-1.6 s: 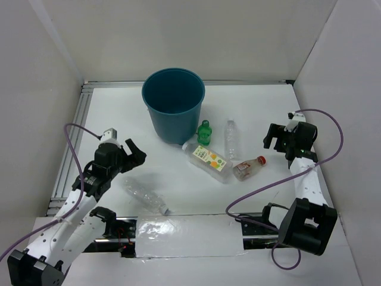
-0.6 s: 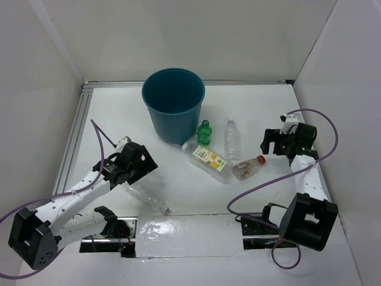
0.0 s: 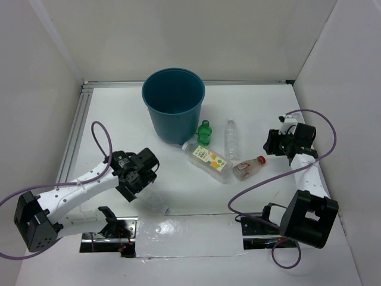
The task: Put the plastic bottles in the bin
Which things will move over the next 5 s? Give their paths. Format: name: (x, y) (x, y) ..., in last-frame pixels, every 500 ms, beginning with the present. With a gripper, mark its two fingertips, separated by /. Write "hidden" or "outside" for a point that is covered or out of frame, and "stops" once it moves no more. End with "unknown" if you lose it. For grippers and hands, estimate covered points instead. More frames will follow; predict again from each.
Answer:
clear bottle with white cap: (145, 195) (150, 186) (157, 164) (170, 87) (169, 83) hidden (179, 113) stops
clear bottle with blue-white cap: hidden hidden hidden hidden hidden hidden hidden hidden hidden (286, 84) (247, 82)
robot's left gripper: (135, 196)/(151, 181) (139, 200)/(154, 187) (159, 175)/(170, 170) (165, 75)/(178, 71) (156, 79)/(176, 72) (177, 89)/(201, 92) (181, 141)/(202, 145) (185, 152)/(206, 155) (184, 161)/(204, 162) (186, 167)/(205, 165) (184, 175)/(203, 172)
robot's right gripper: (264, 147)/(274, 146) (260, 148)/(273, 147) (262, 147)/(265, 146) (258, 146)/(265, 145) (265, 136)/(284, 137) (277, 134)/(294, 139) (284, 118)/(302, 122) (295, 109)/(314, 109) (291, 125)/(305, 124) (278, 122)/(289, 120) (231, 52)/(240, 39)

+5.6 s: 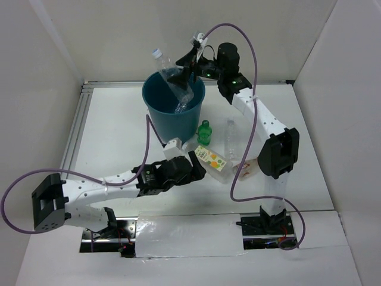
clear bottle with blue-white cap: (174, 79) (168, 103) (169, 108) stops
large juice bottle with fruit label: (209, 160) (209, 160) (209, 160) (208, 160) (205, 164) (201, 167) (201, 166) (201, 166) (201, 166) (201, 166) (202, 169)
robot's left gripper: (187, 175)/(205, 170) (211, 169)/(230, 160) (211, 169)/(229, 159) (208, 164)/(224, 153) (197, 181)/(217, 176) (175, 178)/(197, 176) (185, 151)/(203, 162) (201, 151)/(207, 166) (202, 157)/(206, 172) (199, 151)/(205, 166) (200, 156)/(205, 171)
robot's right gripper: (167, 78)/(176, 63) (241, 76)/(256, 69) (261, 125)/(274, 120) (264, 131)/(276, 125) (251, 147)/(260, 135) (223, 154)/(231, 140) (238, 143)/(248, 137) (247, 146)/(256, 140) (248, 147)/(257, 141) stops

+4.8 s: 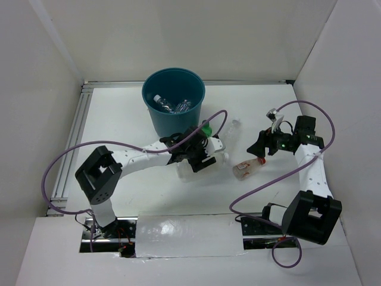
large juice bottle with fruit label: (201, 166) (203, 175) (203, 176) (204, 176) (205, 176) (209, 162) (201, 104) (175, 70) (173, 82) (175, 94) (175, 94)
slim clear bottle: (230, 138) (228, 138) (228, 138) (228, 138) (228, 138) (228, 138) (228, 138) (228, 138) (228, 138) (228, 138) (239, 118)
robot's left gripper: (199, 152)/(205, 167) (202, 164)/(207, 180) (200, 161)/(206, 180) (201, 165)/(206, 183) (202, 167)/(208, 184) (204, 154)/(212, 173) (190, 89)/(209, 106) (158, 68)/(179, 73) (161, 67)/(185, 74) (167, 103)/(190, 114) (158, 149)/(178, 157)
robot's right gripper: (247, 150)/(256, 143) (247, 150)/(256, 143) (247, 150)/(256, 143) (247, 150)/(256, 144) (247, 150)/(256, 144) (254, 147)/(255, 146) (254, 148)/(255, 147) (250, 151)/(258, 145) (232, 135)/(243, 139) (222, 131)/(236, 139) (233, 130)/(237, 132)

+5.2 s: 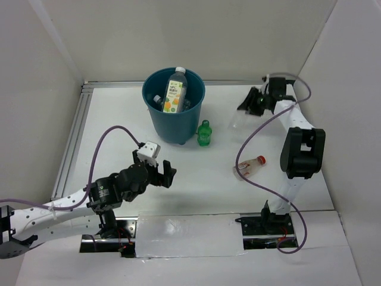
large juice bottle with fruit label: (175, 94) (175, 94) (170, 96) (167, 97) (167, 97) (167, 97) (167, 97) (166, 97) (165, 96) (165, 96) (170, 95)
slim clear bottle: (243, 112) (198, 65) (187, 81) (184, 97) (184, 96) (184, 96) (184, 96) (183, 96) (182, 95) (182, 95) (184, 109)
small green bottle: (204, 133) (204, 133) (206, 133) (207, 133) (207, 133) (207, 133) (207, 133) (203, 115) (199, 97) (196, 88) hidden
robot's left gripper: (157, 161)/(176, 169) (154, 167)/(172, 173) (154, 169)/(172, 174) (170, 163)/(188, 172) (187, 157)/(205, 168) (164, 172)/(182, 179) (163, 176)/(181, 182) (163, 176)/(181, 181) (171, 177)/(188, 185) (176, 176)/(191, 187) (197, 168)/(212, 183)
robot's right gripper: (238, 109)/(244, 112) (188, 58)/(195, 52) (183, 85)/(192, 79) (184, 86)/(196, 74) (227, 110)/(238, 96) (212, 140)/(217, 124) (203, 138)/(210, 124) (204, 137)/(210, 127) (215, 93)/(222, 78) (191, 94)/(196, 84) (197, 81)/(207, 65)

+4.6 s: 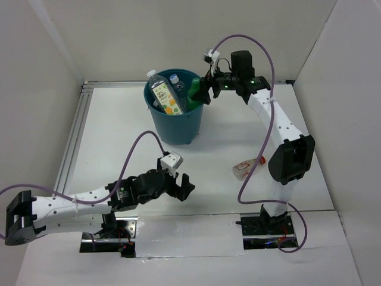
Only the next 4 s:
large juice bottle with fruit label: (165, 96) (172, 95) stops
slim clear bottle: (182, 95) (186, 116) (185, 117) (185, 118) (185, 118) hidden (185, 118) hidden hidden
small bottle with red cap: (248, 168) (248, 168) hidden hidden (246, 169) (218, 109) (189, 92) (189, 98) (191, 99)
robot's left gripper: (179, 174)/(195, 186) (207, 165)/(221, 181) (247, 162)/(257, 180) (236, 167)/(246, 183) (232, 169)/(240, 180) (204, 116)/(218, 126) (172, 103)/(187, 107) (166, 98)/(188, 103) (146, 121)/(167, 130)
robot's right gripper: (191, 98)/(198, 85) (224, 69)/(224, 69) (290, 115)/(308, 116) (294, 131)/(310, 130) (288, 138)/(297, 136) (273, 140)/(276, 139) (266, 140)/(275, 137) (265, 142)/(278, 137) (275, 136)/(294, 135)

